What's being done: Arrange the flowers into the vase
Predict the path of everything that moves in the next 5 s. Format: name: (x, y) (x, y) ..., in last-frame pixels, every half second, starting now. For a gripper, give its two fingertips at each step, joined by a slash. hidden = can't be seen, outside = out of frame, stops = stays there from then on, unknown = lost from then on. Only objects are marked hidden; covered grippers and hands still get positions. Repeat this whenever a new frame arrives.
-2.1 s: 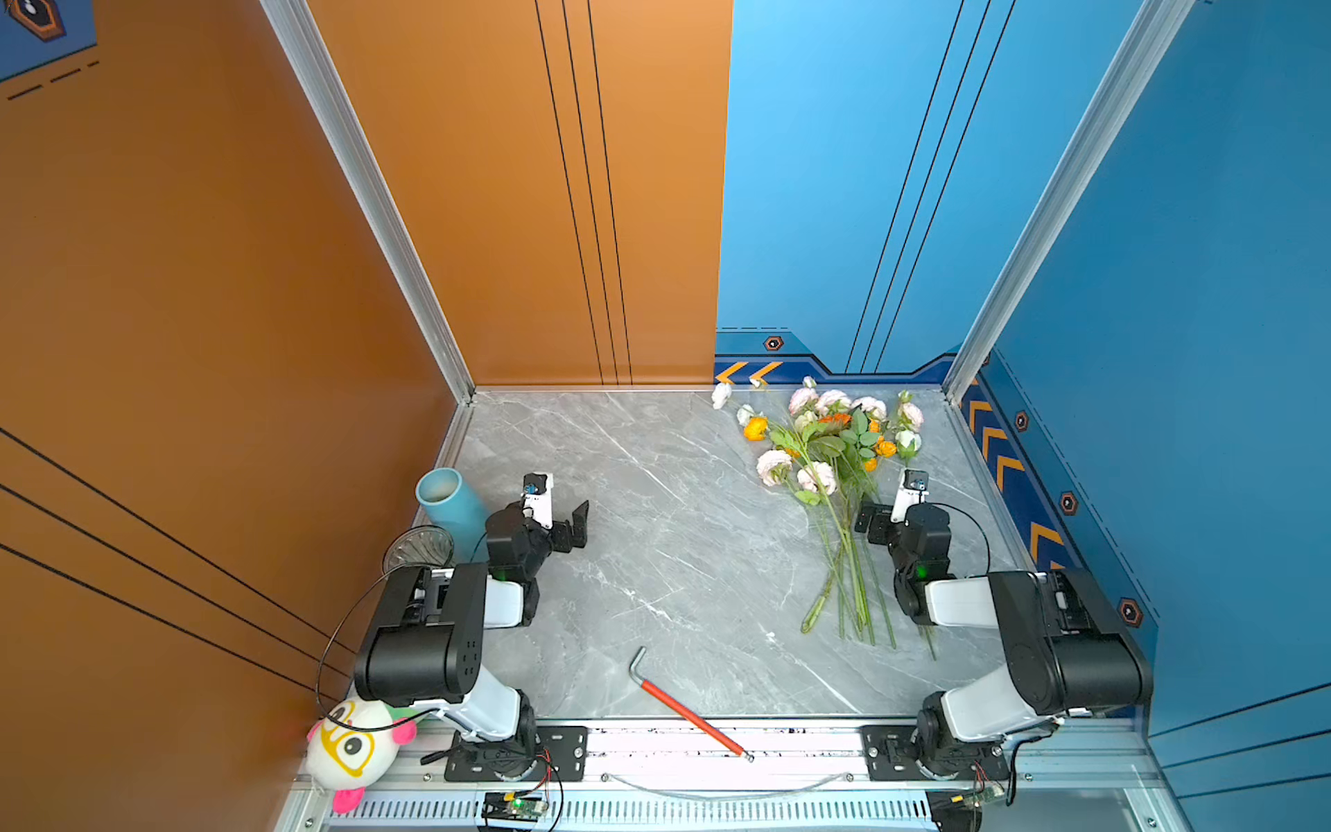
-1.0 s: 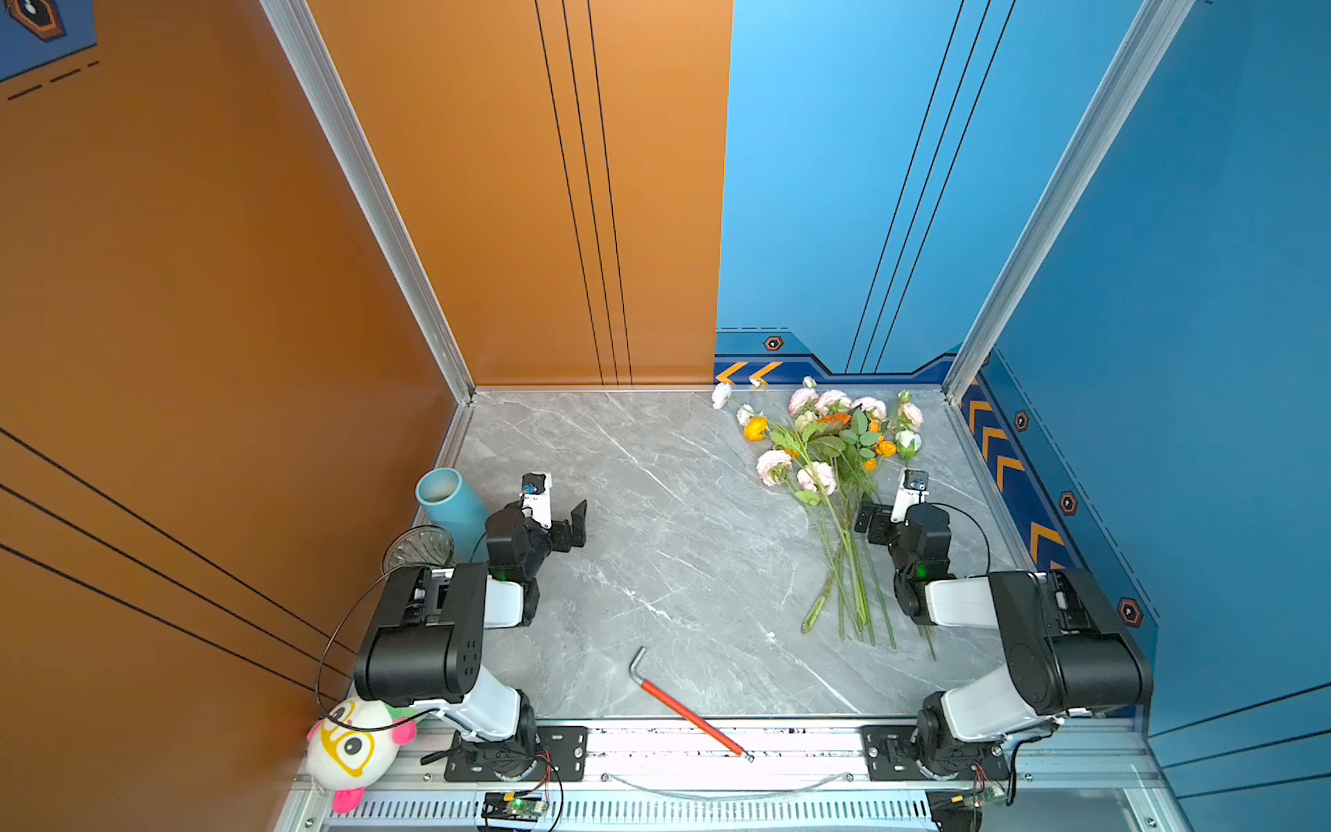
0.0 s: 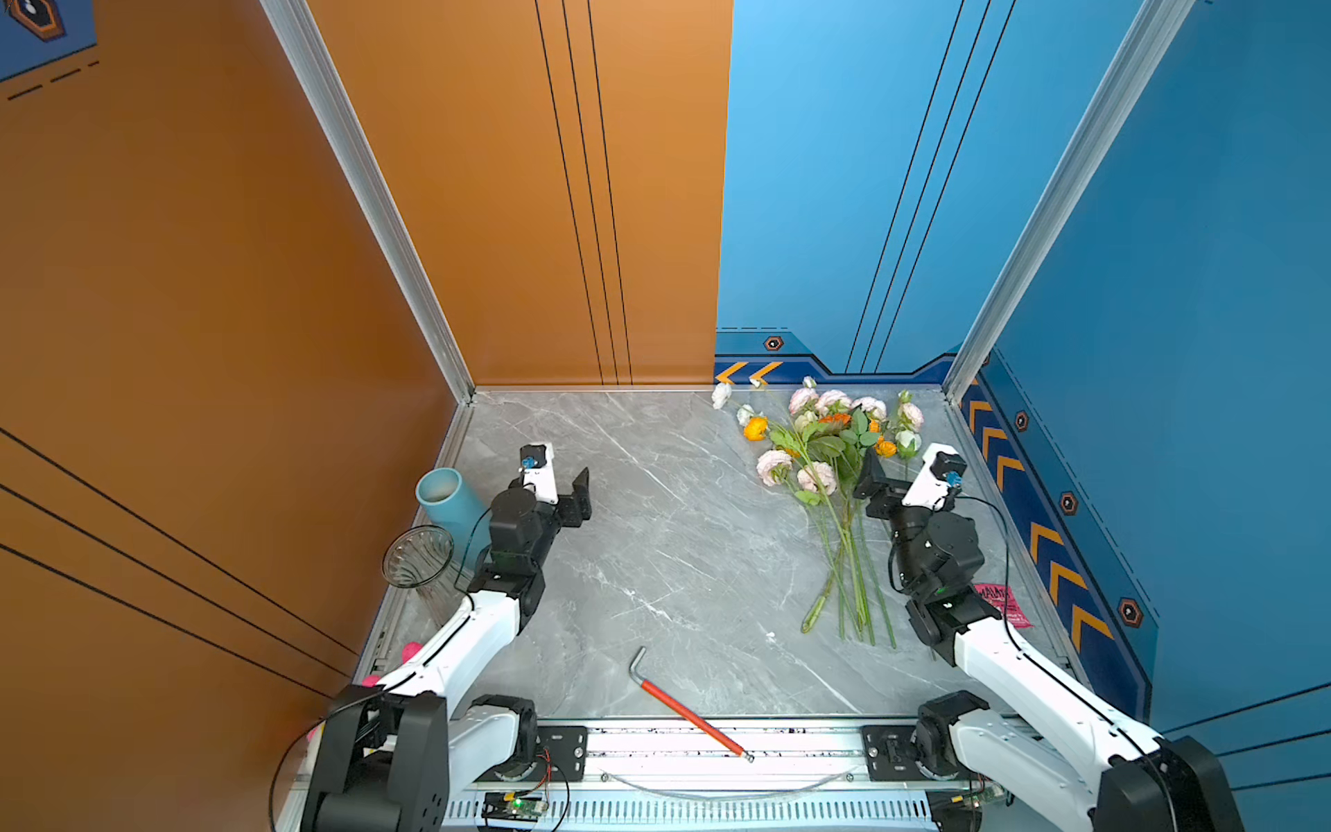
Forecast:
teal vase: (462, 518) (462, 518) (462, 518) (462, 518) (462, 517) (464, 515) (501, 501) (589, 475) (659, 489) (691, 493) (701, 493)
robot's left gripper: (546, 469)/(588, 471) (487, 468)/(539, 464) (414, 514)/(479, 497) (416, 503)/(474, 478) (423, 503)/(476, 480) (429, 502)/(474, 483) (451, 495)/(495, 480) (560, 440)/(604, 441) (648, 456)/(688, 468) (675, 462)/(715, 475) (684, 462)/(725, 476)
robot's right gripper: (868, 449)/(923, 459) (675, 533)/(719, 508) (646, 578)/(684, 545) (641, 577)/(677, 544) (643, 574)/(680, 540) (648, 566)/(686, 534) (663, 556)/(701, 528) (717, 511)/(756, 504) (722, 505)/(762, 500) stops

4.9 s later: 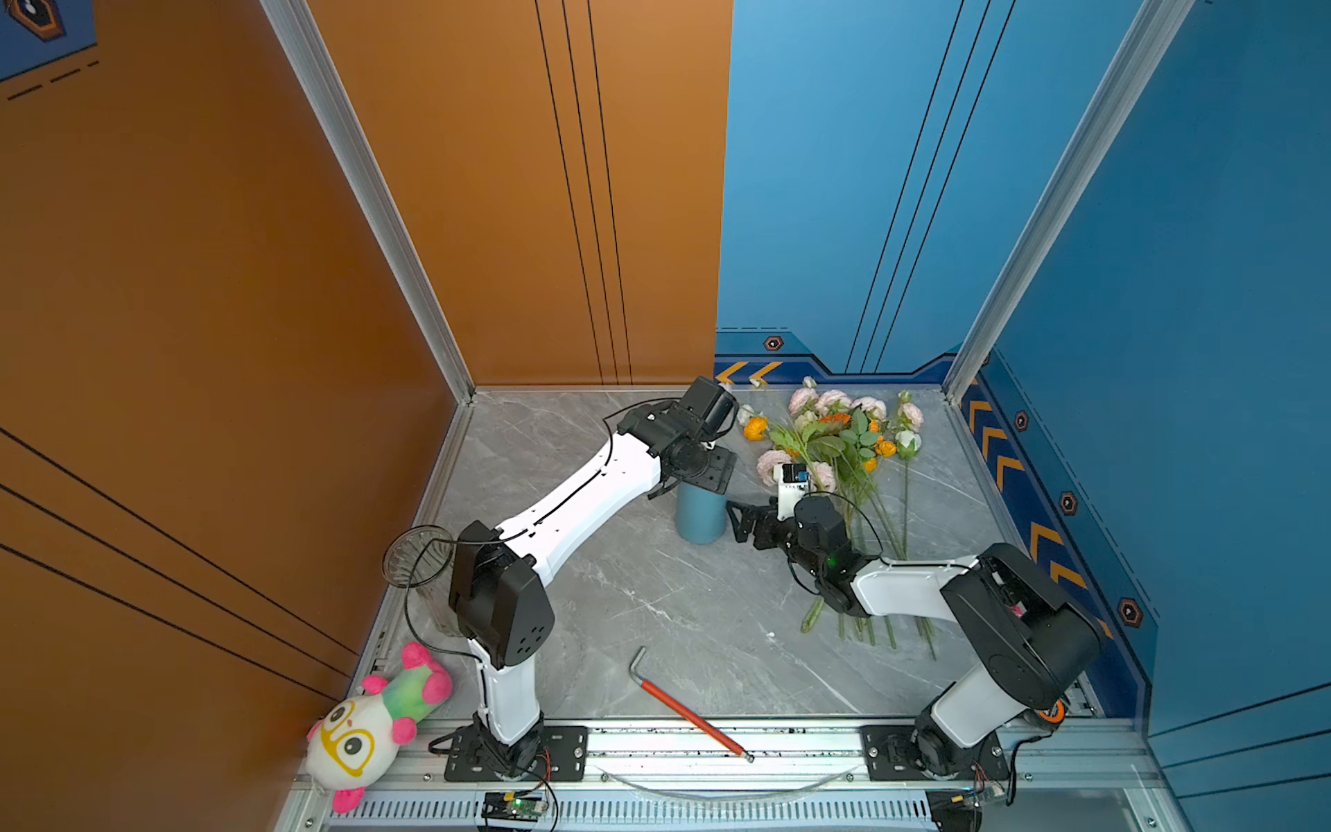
white flower stem: (803, 483) (803, 483) (803, 483) (803, 483) (803, 483) (803, 483) (804, 480) (809, 473) (816, 453) (816, 382) (776, 307)
robot's left gripper: (684, 462)/(724, 475) (679, 453)/(729, 475) (665, 422)/(714, 462) (743, 479)/(773, 534) (735, 478)/(770, 533) (736, 481)/(770, 535) (737, 485)/(771, 538) (736, 484)/(771, 537) (735, 485)/(770, 537) (684, 440)/(724, 479) (627, 417)/(666, 446)
robot's right gripper: (729, 504)/(770, 500) (741, 503)/(782, 502) (777, 487)/(819, 492) (874, 480)/(913, 490) (825, 497)/(847, 496) (823, 490)/(835, 490) (822, 493)/(829, 493) (826, 493)/(828, 493) (836, 476)/(837, 476) (841, 451)/(843, 451) (780, 359)/(782, 359)

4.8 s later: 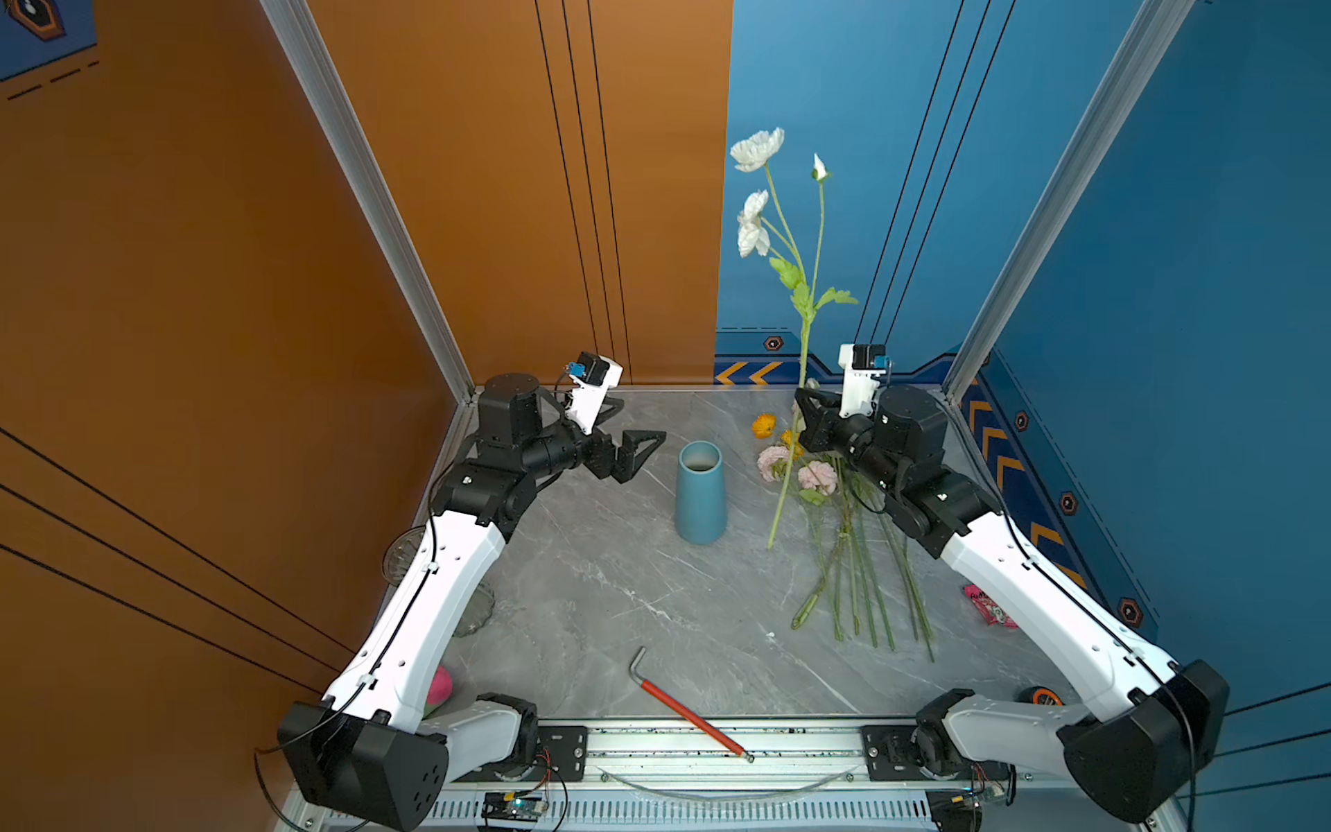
white flower stem: (792, 308) (742, 306) (692, 305) (654, 327) (639, 370) (650, 365) (664, 359) stops
robot's left gripper: (626, 406)/(665, 437) (631, 445)/(670, 475) (630, 446)/(669, 476) (629, 445)/(668, 475) (628, 445)/(668, 475) (628, 444)/(668, 475) (636, 447)/(675, 478) (691, 481)/(722, 523) (712, 504)/(741, 551) stops
robot's right gripper: (799, 392)/(801, 392) (772, 299)/(774, 300) (708, 342)/(710, 341) (691, 406)/(694, 405) (685, 433)/(691, 431) (686, 435)/(714, 427) (737, 447)/(783, 437) (828, 526)/(872, 531) (809, 564)/(837, 565) (815, 556)/(829, 557) (816, 557)/(822, 557)

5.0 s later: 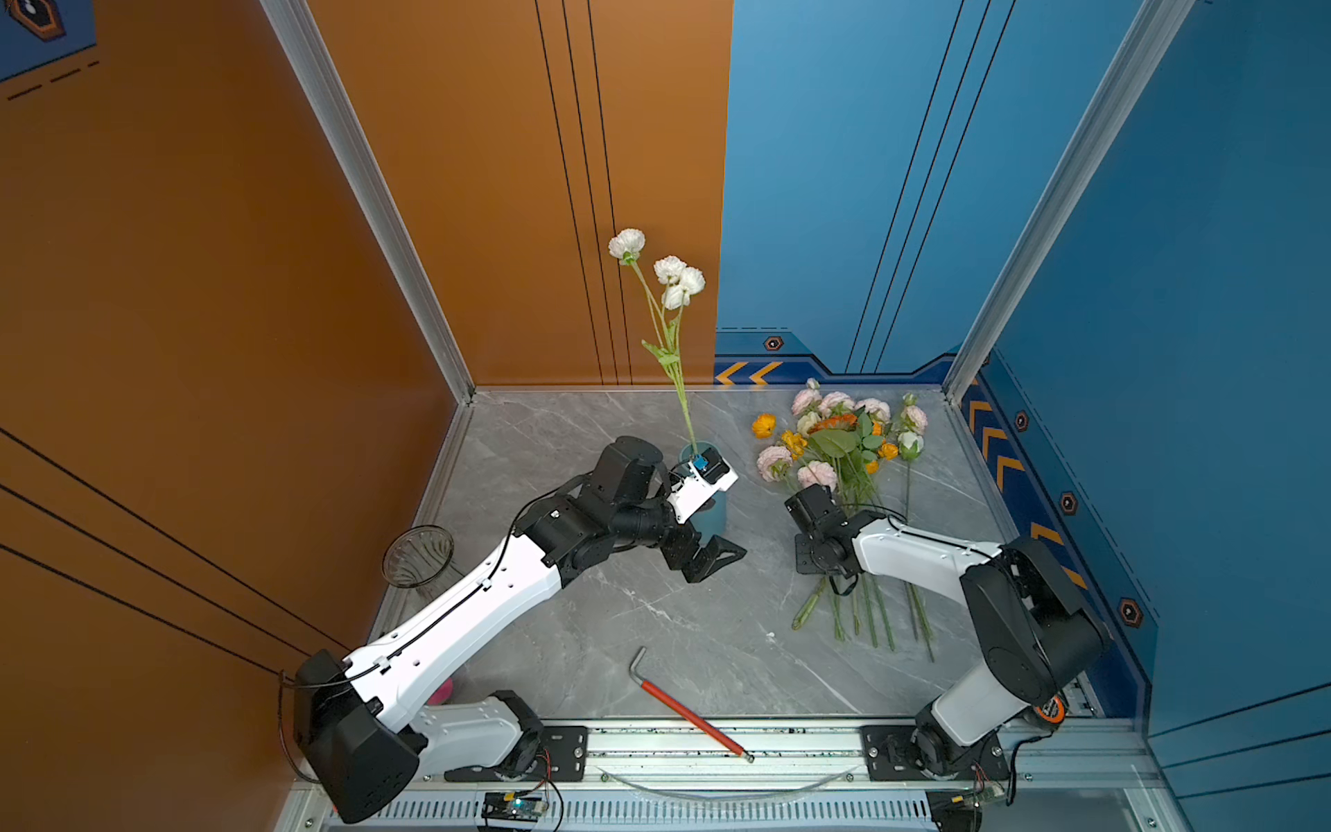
pink flower stem: (811, 512) (813, 501) (822, 477) (816, 428) (810, 365) (781, 336) (754, 327) (755, 304) (734, 322) stops
robot's left gripper: (715, 507)/(743, 555) (715, 507)/(743, 555) (715, 507)/(744, 555) (716, 508)/(744, 556) (716, 508)/(744, 556) (685, 485)/(718, 530) (639, 441)/(675, 475) stops
robot's right gripper: (816, 557)/(822, 557) (817, 543)/(821, 543) (824, 515)/(825, 516) (813, 450)/(813, 452) (805, 397)/(804, 398) (774, 393)/(774, 395) (743, 387)/(745, 388) (736, 364)/(737, 365) (727, 380)/(726, 380) (696, 370)/(696, 370) (712, 387)/(715, 387)

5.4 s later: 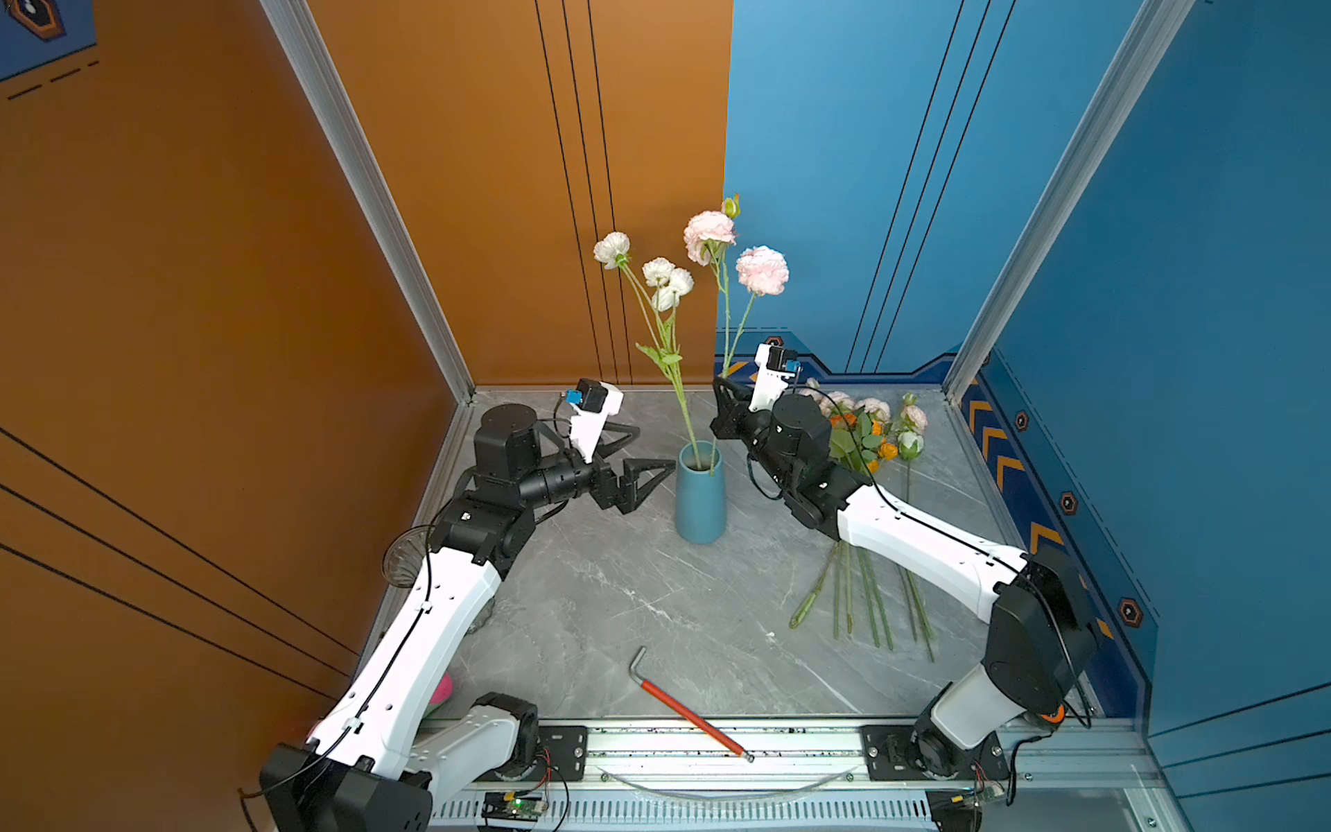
pink flower stem: (730, 314) (739, 300) (719, 368) (704, 419) stops
orange sunflower: (857, 499) (857, 499) (857, 499) (857, 499) (857, 499) (857, 499) (857, 499) (857, 499) (858, 498) (862, 490) (867, 453)
robot's left gripper: (640, 433)/(673, 465) (640, 433)/(673, 465) (643, 435)/(675, 466) (645, 435)/(677, 467) (650, 438)/(681, 470) (700, 488)/(726, 537) (727, 549)/(746, 609) stops
robot's right gripper: (717, 380)/(719, 380) (721, 368)/(724, 368) (692, 427)/(696, 427) (687, 444)/(714, 440) (723, 466)/(768, 455) (857, 526)/(884, 535) (866, 500)/(883, 507) (868, 509)/(880, 512) (869, 514)/(881, 516) (862, 514)/(864, 514) (865, 487)/(868, 487)

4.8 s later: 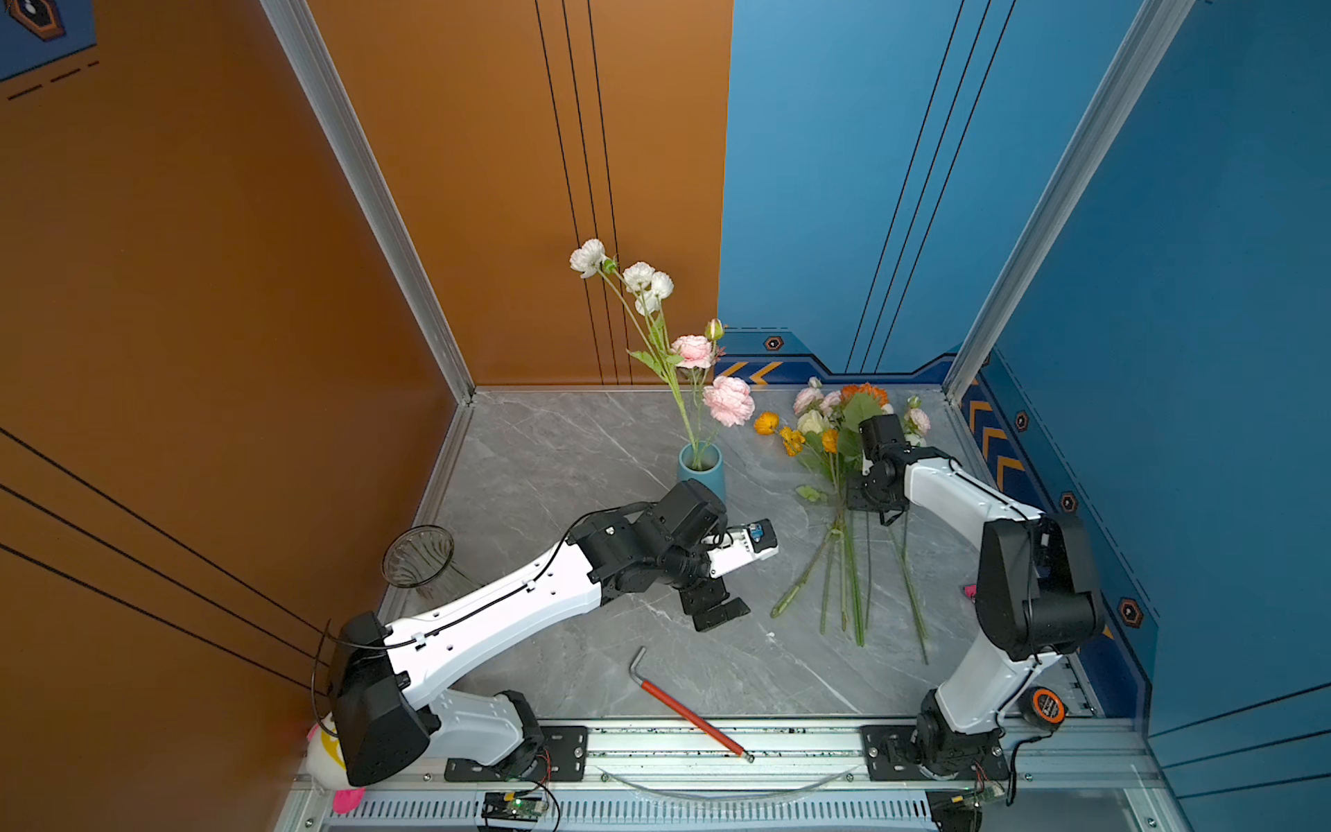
orange sunflower: (865, 474) (869, 422) (819, 358) (749, 304) (695, 283) (620, 341) (626, 367) (629, 389) (625, 405) (608, 409) (607, 404)
robot's left gripper: (727, 551)/(746, 612) (702, 512)/(729, 569) (646, 452)/(683, 494) (618, 467)/(658, 506) (606, 458)/(642, 486) (610, 456)/(644, 485) (610, 456)/(643, 484) (611, 456)/(644, 483) (611, 456)/(644, 483) (613, 457)/(646, 484) (646, 478)/(677, 514)
robot's right gripper: (864, 499)/(866, 500) (860, 458)/(862, 458) (797, 407)/(799, 407) (726, 375)/(728, 374) (683, 347)/(685, 345) (651, 365)/(654, 364) (655, 395)/(658, 393) (662, 416)/(669, 412) (667, 428)/(690, 414) (713, 435)/(758, 413) (886, 462)/(932, 477)

